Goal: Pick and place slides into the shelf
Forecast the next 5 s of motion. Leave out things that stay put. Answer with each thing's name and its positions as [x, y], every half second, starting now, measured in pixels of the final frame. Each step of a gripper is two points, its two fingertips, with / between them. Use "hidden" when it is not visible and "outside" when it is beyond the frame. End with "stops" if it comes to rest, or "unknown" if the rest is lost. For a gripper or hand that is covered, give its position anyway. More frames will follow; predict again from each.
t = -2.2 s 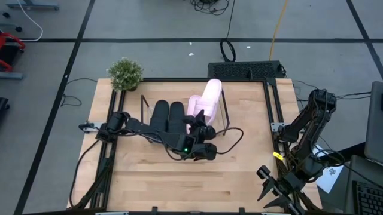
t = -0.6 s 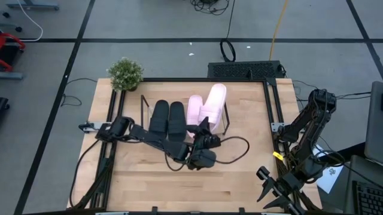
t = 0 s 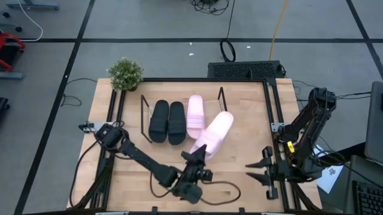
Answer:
pink slide sandal: [212, 136] [209, 151] [211, 142] [218, 129] [222, 124] [226, 124] [227, 125] [225, 124] [225, 130] [229, 142] [228, 142]
robot's left gripper: [206, 145]/[206, 145] [202, 160]/[202, 160] [204, 153]/[204, 153] [209, 137]/[209, 137] [216, 133]/[216, 133] [216, 135]/[216, 135] [219, 134]/[219, 134] [219, 136]/[219, 136] [215, 138]/[216, 139] [209, 147]/[210, 148] [214, 154]/[214, 155]
robot's right gripper: [247, 174]/[246, 168] [247, 156]/[245, 150] [256, 140]/[251, 133] [247, 137]/[244, 131] [240, 131]/[237, 127] [240, 122]/[236, 120] [240, 113]/[237, 112] [239, 111]/[238, 111] [241, 109]/[240, 109] [238, 122]/[237, 122] [234, 126]/[233, 126]

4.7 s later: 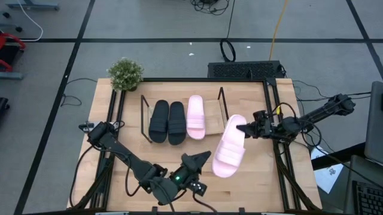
pink slide sandal: [230, 146] [226, 139] [223, 129] [224, 124] [225, 115] [226, 113] [226, 113] [226, 113] [226, 115] stops
robot's left gripper: [211, 150]/[211, 151] [212, 149]/[213, 150] [190, 145]/[192, 147] [221, 160]/[222, 161] [212, 150]/[213, 151] [214, 133]/[215, 133] [211, 128]/[213, 128] [214, 125]/[216, 125] [213, 129]/[215, 129] [210, 131]/[212, 131] [206, 145]/[207, 145]
robot's right gripper: [237, 126]/[235, 127] [234, 122]/[233, 122] [234, 113]/[234, 113] [237, 109]/[236, 109] [241, 103]/[240, 102] stops

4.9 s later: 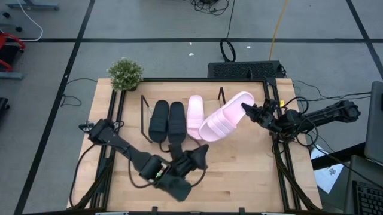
pink slide sandal: [226, 117] [229, 117] [229, 117] [229, 117] [229, 118] [228, 119] [228, 120] [227, 124] [225, 128] [213, 110] [200, 93]
robot's left gripper: [209, 143]/[210, 143] [203, 144]/[204, 144] [201, 141]/[205, 140] [202, 139]/[208, 138] [199, 140]/[205, 140] [203, 136]/[209, 135] [206, 132]/[213, 130] [214, 135]/[215, 135] [212, 142]/[212, 142] [195, 140]/[195, 140] [198, 114]/[198, 114]
robot's right gripper: [241, 103]/[240, 103] [245, 102]/[243, 101] [244, 103]/[243, 102] [243, 103]/[242, 103] [243, 104]/[242, 103] [243, 104]/[241, 104] [241, 106]/[240, 105] [241, 106]/[240, 105] [247, 105]/[243, 104] stops

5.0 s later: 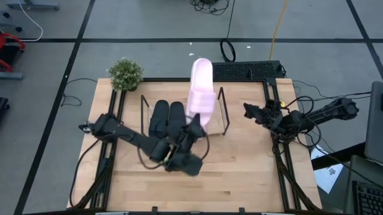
pink slide sandal: [200, 93] [210, 73] [225, 59] [228, 61] [231, 63] [234, 66] [237, 69] [232, 77] [223, 89] [214, 101] [210, 107]
robot's left gripper: [198, 114]/[198, 114] [207, 92]/[208, 92] [218, 80]/[218, 80] [222, 81]/[223, 81] [224, 84]/[225, 83] [226, 87]/[226, 87] [228, 91]/[228, 91] [229, 95]/[231, 95] [225, 109]/[227, 110] [207, 110]/[209, 111] [208, 111]/[211, 113]
robot's right gripper: [249, 105]/[244, 104] [236, 100]/[233, 100] [236, 96]/[233, 95] [237, 96]/[234, 93] [237, 90]/[232, 87] [236, 93]/[232, 89] [235, 92]/[233, 91] [233, 94]/[232, 93] [236, 96]/[236, 95] [225, 117]/[224, 117] [221, 122]/[221, 121]

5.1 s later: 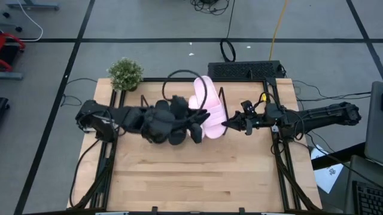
pink slide sandal: [209, 107] [209, 109] [209, 108] [209, 108] [209, 109] [210, 112] [211, 109] [210, 105] [201, 100] [202, 102] [205, 111]
robot's left gripper: [209, 110]/[211, 113] [202, 100]/[204, 103] [209, 108]/[209, 111] [208, 105]/[209, 108] [208, 110]/[209, 112] [212, 121]/[212, 121] [212, 116]/[212, 116] [205, 112]/[205, 112] [202, 106]/[202, 106] [201, 101]/[201, 101] [204, 116]/[204, 116]
robot's right gripper: [222, 122]/[221, 122] [222, 124]/[221, 124] [222, 124]/[221, 123] [222, 123]/[221, 122] [222, 123]/[221, 123] [222, 124]/[221, 124] [223, 119]/[222, 118] [224, 116]/[223, 116] [226, 120]/[225, 120] [235, 123]/[233, 122] [249, 109]/[247, 108]

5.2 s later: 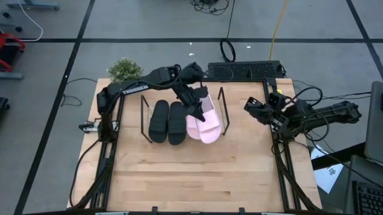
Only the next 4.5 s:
pink slide sandal: [206, 116] [210, 118] stops
robot's left gripper: [205, 120]/[205, 120] [209, 123]/[209, 123] [214, 120]/[214, 120] [209, 121]/[209, 121] [209, 120]/[209, 120] [212, 123]/[212, 123] stops

